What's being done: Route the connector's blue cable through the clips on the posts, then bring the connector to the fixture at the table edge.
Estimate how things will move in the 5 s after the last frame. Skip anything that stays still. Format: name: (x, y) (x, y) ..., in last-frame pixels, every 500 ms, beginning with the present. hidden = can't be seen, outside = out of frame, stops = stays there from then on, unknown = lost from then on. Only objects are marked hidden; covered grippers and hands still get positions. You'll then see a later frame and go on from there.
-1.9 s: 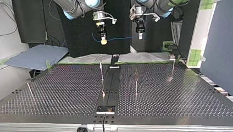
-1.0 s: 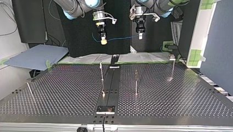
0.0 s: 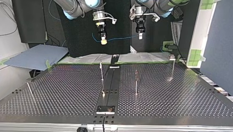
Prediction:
blue cable: (118, 39) (118, 39) (118, 39) (118, 39) (118, 39) (118, 39) (118, 38) (118, 38) (117, 38) (116, 41) (115, 46)
robot's left gripper: (140, 38) (140, 38) (140, 38) (140, 38) (140, 38) (140, 37) (140, 37) (140, 37) (140, 37) (135, 39) (139, 43)
robot's right gripper: (104, 42) (104, 42) (104, 42) (104, 42) (104, 42) (104, 42) (104, 41) (104, 41) (104, 41) (103, 45) (101, 50)

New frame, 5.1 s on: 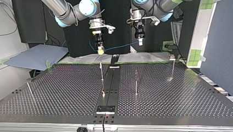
blue cable: (115, 47) (116, 53) (116, 59) (116, 63) (116, 66) (117, 68) (117, 69) (117, 70) (116, 70) (115, 71) (114, 72)
robot's left gripper: (141, 44) (144, 50) (146, 56) (148, 63) (149, 68) (151, 73) (151, 76) (152, 78) (152, 79) (151, 79) (149, 83)
robot's right gripper: (102, 51) (101, 57) (100, 62) (98, 65) (96, 67) (97, 70) (97, 70) (96, 71) (95, 71) (94, 71) (91, 74)

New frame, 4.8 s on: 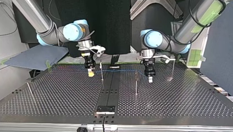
blue cable: (115, 71) (114, 75) stops
robot's left gripper: (151, 81) (149, 83) (150, 84) (150, 83) (147, 81) (147, 78) (146, 76) (140, 72) (143, 71) (142, 69) (141, 68)

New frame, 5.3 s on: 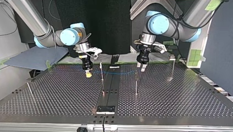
robot's left gripper: (141, 68) (141, 68) (139, 68) (133, 67) (123, 65) (121, 71) (127, 73) (125, 75) (128, 77) (127, 78) (127, 79)

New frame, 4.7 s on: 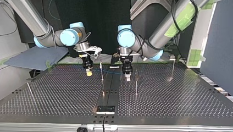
blue cable: (114, 73) (114, 74) (113, 72) (113, 70) (113, 66) (112, 63) (111, 59) (110, 55) (109, 53) stops
robot's left gripper: (128, 78) (127, 79) (127, 78) (125, 76) (122, 71) (120, 67) (117, 63) (114, 58) stops
robot's right gripper: (90, 72) (90, 72) (90, 72) (91, 71) (91, 69) (91, 65) (90, 62) (89, 58) (87, 54) (83, 54) (82, 54)

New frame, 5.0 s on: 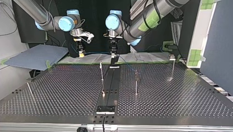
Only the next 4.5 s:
blue cable: (108, 54) (108, 54) (108, 55) (105, 55) (103, 55) (102, 55) (102, 57) (102, 59) stops
robot's left gripper: (113, 57) (112, 57) (112, 57) (110, 57) (110, 58) (109, 58) (109, 60) (109, 62) stops
robot's right gripper: (82, 54) (84, 56) (82, 56) (80, 57) (76, 58) (75, 58) (75, 59) (75, 59) stops

